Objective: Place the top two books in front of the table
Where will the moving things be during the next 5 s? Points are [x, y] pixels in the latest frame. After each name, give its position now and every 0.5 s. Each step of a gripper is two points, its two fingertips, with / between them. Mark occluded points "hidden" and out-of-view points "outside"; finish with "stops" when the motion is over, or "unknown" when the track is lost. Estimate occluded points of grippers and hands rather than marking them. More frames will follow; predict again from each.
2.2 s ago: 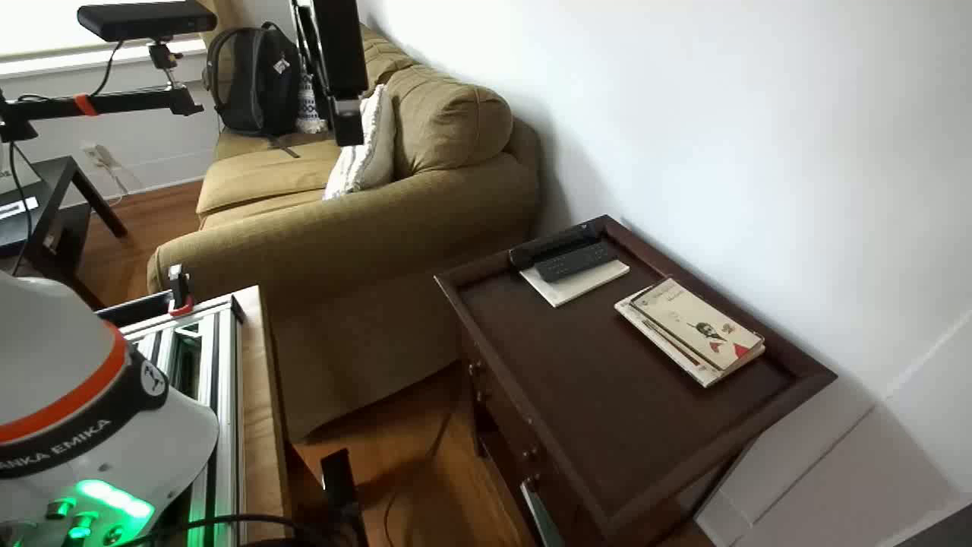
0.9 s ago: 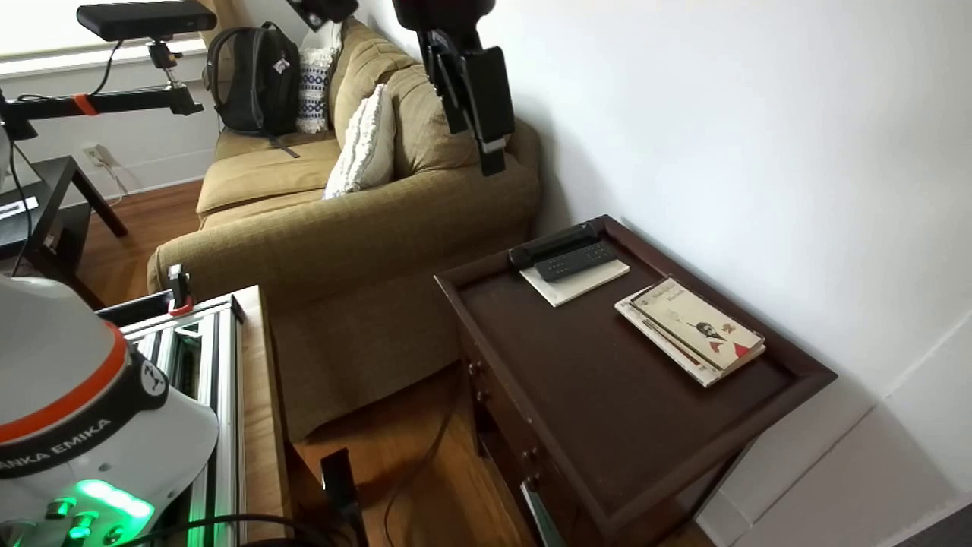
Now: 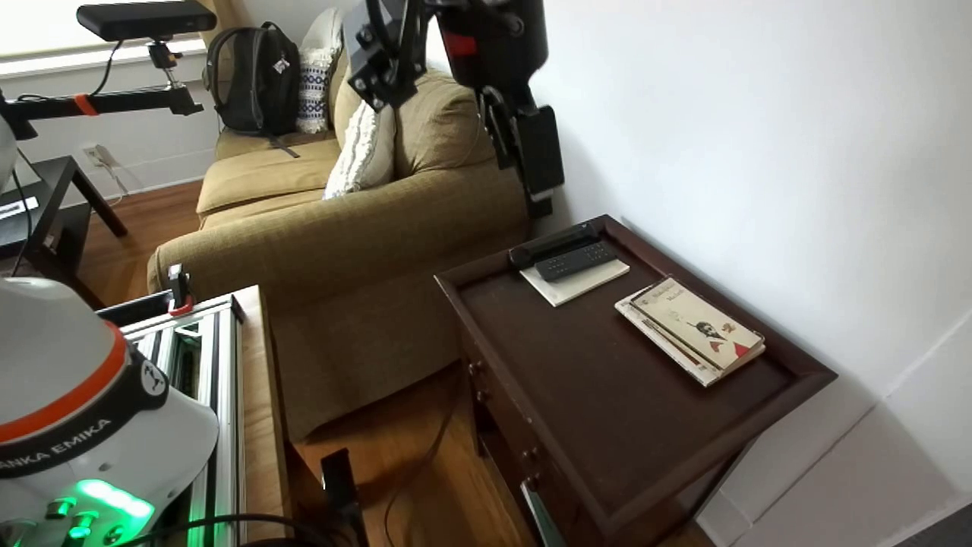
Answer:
gripper: [542, 217]/[511, 172] [606, 320]/[578, 265] [635, 329]/[607, 281] [639, 328]/[610, 279] [653, 333]/[623, 283] [701, 337]/[663, 292] [707, 323]/[669, 283] [712, 320]/[682, 293] [696, 308]/[689, 302] [688, 313]/[688, 312] [688, 313]/[688, 313]

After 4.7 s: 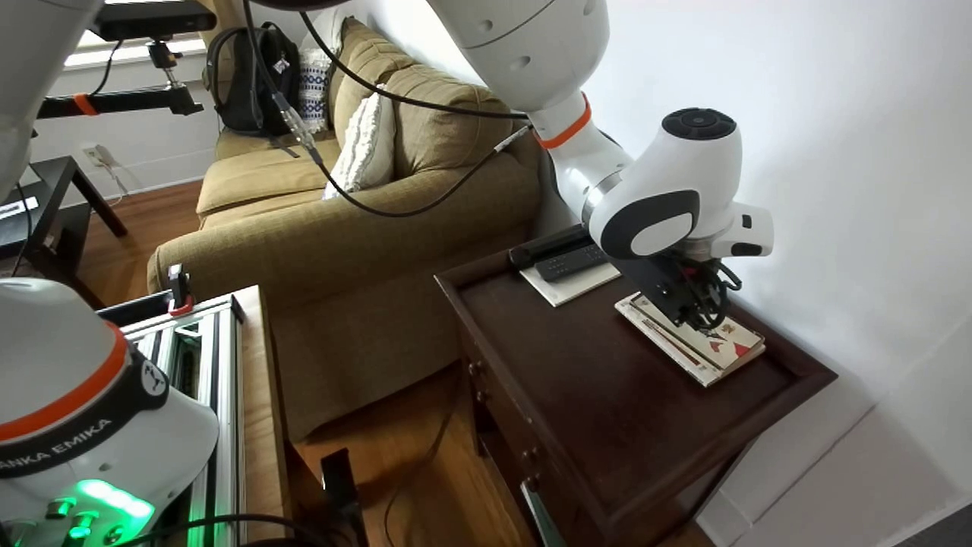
cream paperback book: [697, 322] [697, 322] [697, 322] [690, 325] [681, 330] [663, 344] [649, 353] [636, 362] [626, 369] stops
gripper: [688, 313]/[688, 313] [687, 314]/[687, 314] [681, 321]/[681, 320] [675, 326]/[674, 326] [666, 332]/[666, 332] [645, 346]/[645, 345] [625, 359]/[625, 359] [596, 370]/[595, 370] [583, 370]/[581, 367] [638, 351]/[623, 322] [625, 354]/[614, 334]

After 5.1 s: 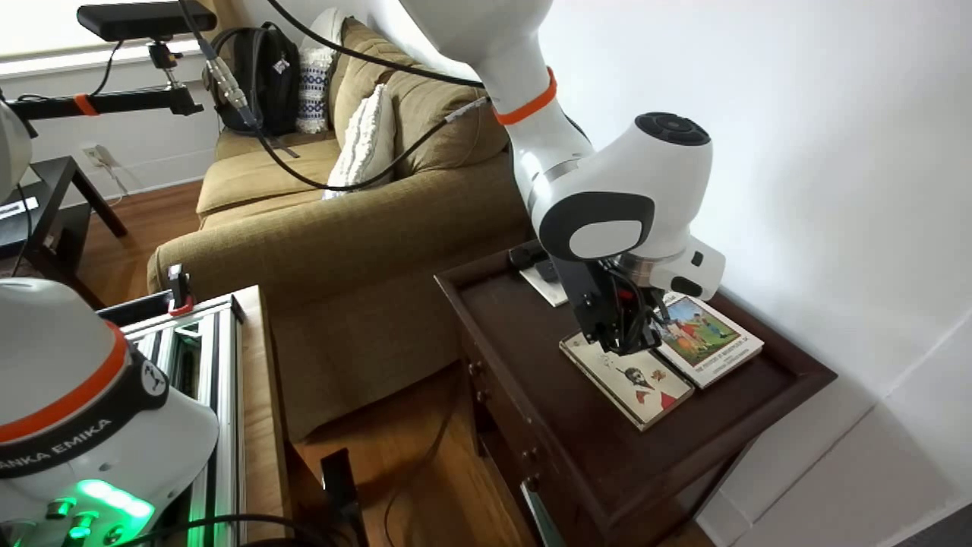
cream paperback book: [626, 369] [625, 370] [620, 373] [614, 379] [612, 381] [611, 381] [603, 375] stops
gripper: [625, 354]/[616, 337] [616, 354]/[616, 353] [607, 361]/[607, 361] [601, 369]/[601, 368] [597, 370]/[597, 369] [596, 369]/[596, 369] [589, 363]/[589, 362] [599, 358]/[599, 351] [636, 332]/[631, 302] [638, 315]/[616, 283] [639, 315]/[617, 284]

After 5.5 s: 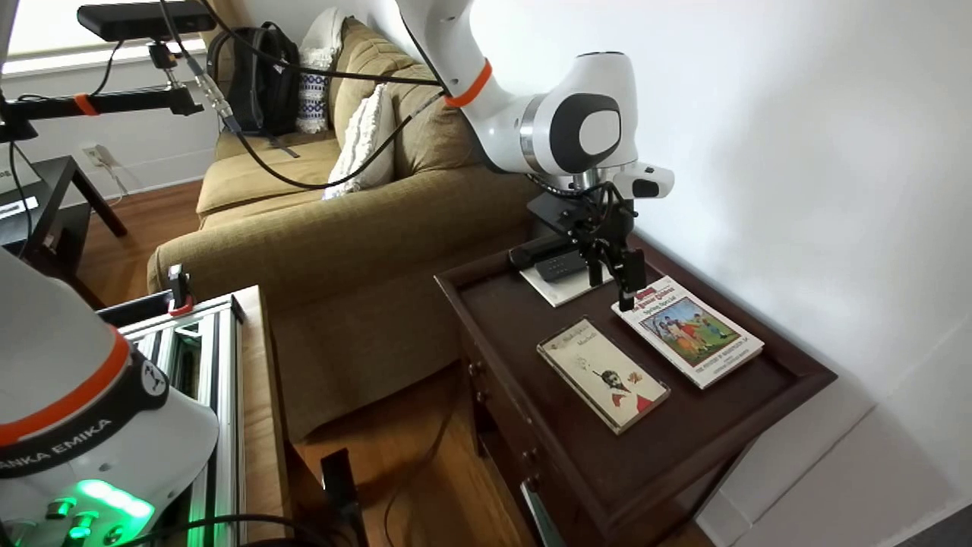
white Boxcar Children book: [688, 330] [688, 330] [688, 330] [688, 330] [689, 330] [694, 333] [694, 332] [691, 330] [675, 336] [658, 342] [641, 345]
gripper: [627, 308]/[598, 286] [633, 302]/[599, 293] [641, 303]/[606, 301] [646, 303]/[610, 304] [641, 309]/[618, 311] [632, 313]/[623, 314] [633, 307]/[626, 308] [632, 298]/[626, 299] [627, 299]/[622, 302] [613, 301]/[608, 304] [592, 292]/[587, 295]

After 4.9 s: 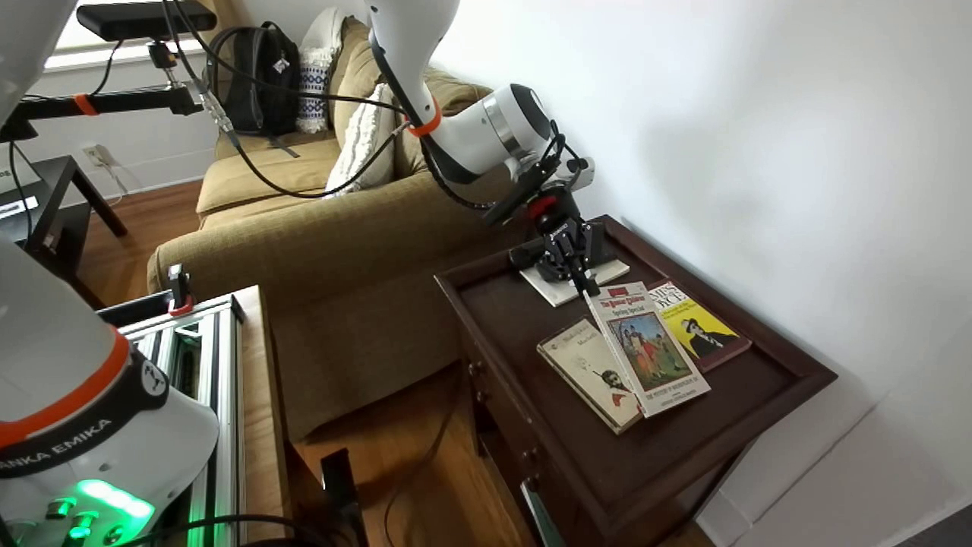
white Boxcar Children book: [646, 346] [628, 342] [620, 362] [624, 374] [621, 373] stops
gripper: [597, 293]/[592, 296] [578, 291]/[573, 294] [566, 310]/[560, 313] [567, 321]/[562, 323] [563, 324]/[558, 327] [562, 325]/[557, 327] [561, 325]/[556, 327] [560, 326]/[554, 327] [560, 325]/[548, 329] [575, 305]/[536, 316] [608, 282]/[556, 289]

